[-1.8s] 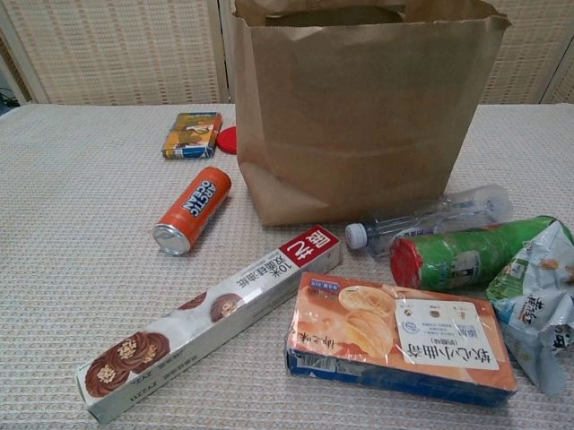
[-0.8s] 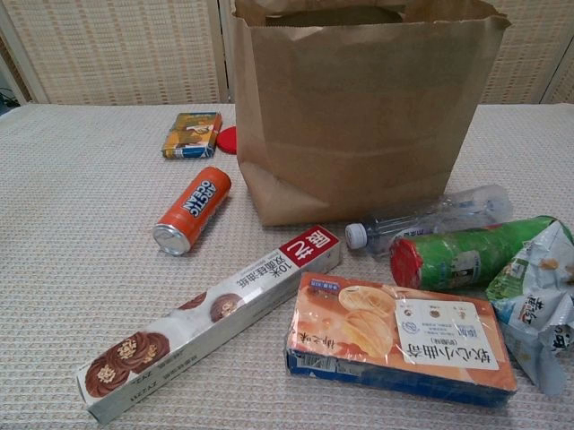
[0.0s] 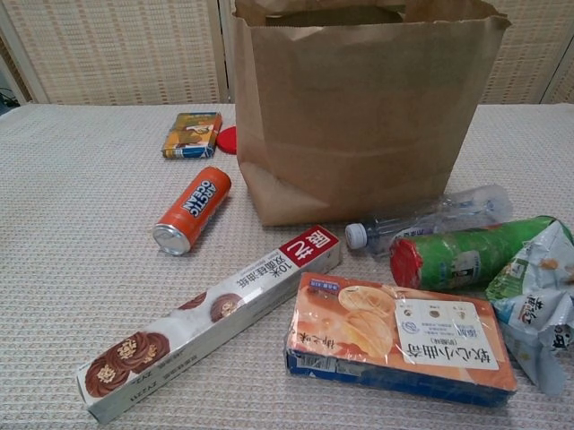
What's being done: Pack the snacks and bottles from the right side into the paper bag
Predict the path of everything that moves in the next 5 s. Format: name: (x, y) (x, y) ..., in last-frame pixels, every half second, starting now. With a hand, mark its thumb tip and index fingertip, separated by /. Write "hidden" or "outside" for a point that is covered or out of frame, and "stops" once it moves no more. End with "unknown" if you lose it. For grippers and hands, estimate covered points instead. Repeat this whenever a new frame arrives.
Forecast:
red and white snack bag: hidden (569, 159) hidden (448, 4) (429, 14) hidden hidden hidden hidden hidden hidden
green and white snack bag: (540, 303) (537, 301) (537, 301) (537, 301) (537, 301) (537, 301) (537, 301) (537, 301) (536, 303) (537, 319) (540, 256)
orange and blue cookie box: (399, 339) (396, 338) (396, 338) (396, 338) (396, 338) (396, 338) (396, 338) (396, 338) (396, 338) (391, 338) (387, 339)
right robot hand: outside outside outside outside outside outside outside (572, 327)/(519, 219) (567, 332)/(498, 252) (555, 340)/(495, 281) (551, 275)/(517, 213)

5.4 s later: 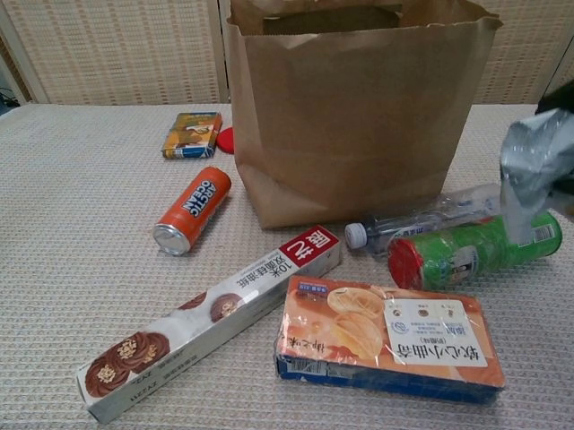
green and white snack bag: (542, 161) hidden hidden (423, 13) hidden hidden hidden hidden hidden hidden hidden
green chip can with red lid: (474, 249) (474, 249) (474, 249) (474, 249) (474, 249) (474, 249) (474, 249) (464, 246) (454, 243) (445, 243) (447, 249)
clear plastic bottle: (434, 220) (434, 220) (434, 220) (434, 220) (434, 220) (434, 220) (434, 220) (428, 217) (424, 214) stops
right robot hand: (552, 186)/(536, 115) outside outside outside outside outside (572, 282)/(525, 194) (552, 282)/(490, 198) (530, 282)/(461, 200) (508, 279)/(443, 200) (492, 275)/(434, 206)

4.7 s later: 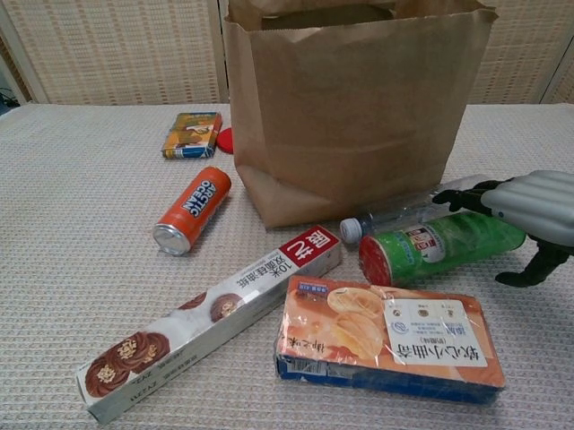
green chip can with red lid: (441, 243) (450, 253) (458, 257) (464, 234) (468, 108) hidden (422, 2) (387, 11) hidden hidden hidden
right robot hand: (496, 278)/(433, 200) (489, 274)/(435, 209) (493, 279)/(442, 220) (496, 267)/(455, 204) (494, 168)/(466, 80) outside outside (381, 39)/(350, 7) outside outside (548, 197)/(511, 114)

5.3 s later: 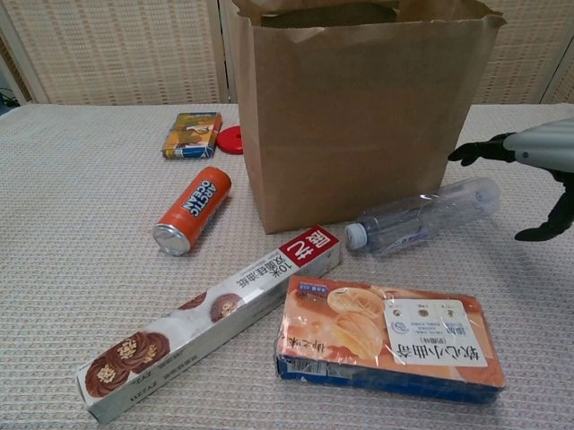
clear plastic bottle: (427, 216) (425, 217) (435, 235) (443, 232) (449, 102) hidden (387, 9) (339, 26) hidden hidden hidden
right robot hand: (516, 236)/(448, 158) (464, 254)/(405, 183) (450, 267)/(400, 203) (441, 259)/(401, 199) (428, 185)/(393, 125) outside (331, 10)/(327, 0) outside outside (572, 242)/(493, 115) (530, 321)/(444, 189)

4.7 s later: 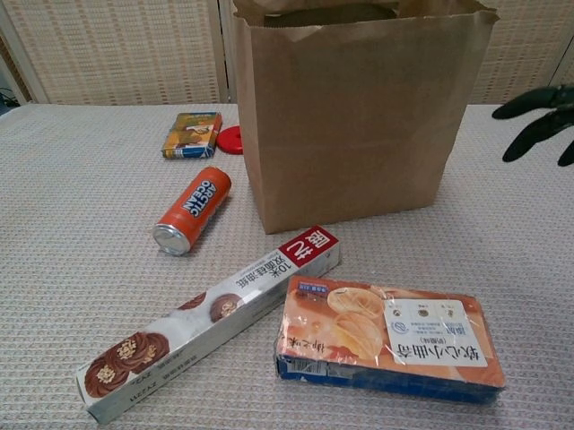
orange and blue cookie box: (387, 339) (387, 339) (387, 339) (375, 259) hidden hidden hidden (359, 5) (369, 5) (351, 40) hidden
right robot hand: (572, 242)/(493, 115) (501, 373)/(411, 239) (432, 394)/(364, 272) (402, 306)/(352, 191) outside outside outside (381, 21)/(363, 0) (392, 20)/(374, 0) (392, 23)/(377, 0) outside

